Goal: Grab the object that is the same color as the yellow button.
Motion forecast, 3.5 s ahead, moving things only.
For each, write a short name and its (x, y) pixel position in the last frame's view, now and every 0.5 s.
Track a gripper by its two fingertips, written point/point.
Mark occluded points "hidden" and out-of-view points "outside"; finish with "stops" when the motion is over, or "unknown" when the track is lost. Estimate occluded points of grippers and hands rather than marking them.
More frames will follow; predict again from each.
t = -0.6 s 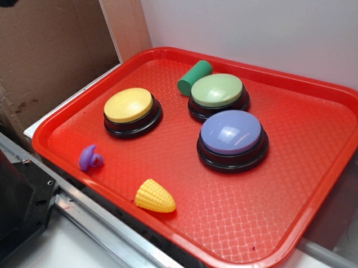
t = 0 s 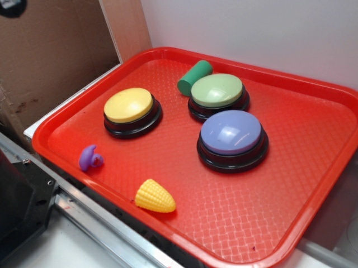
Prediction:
yellow toy corn: (155, 197) (155, 197) (155, 197) (155, 197) (158, 200) (163, 200) (140, 163) (106, 94)
robot's right gripper: outside/(21, 9) (31, 42)/(61, 52) (80, 104)/(110, 117) (127, 158)/(155, 175) (155, 188)/(185, 214) (164, 189)/(193, 209) (144, 164)/(174, 179) (101, 90)/(133, 98)

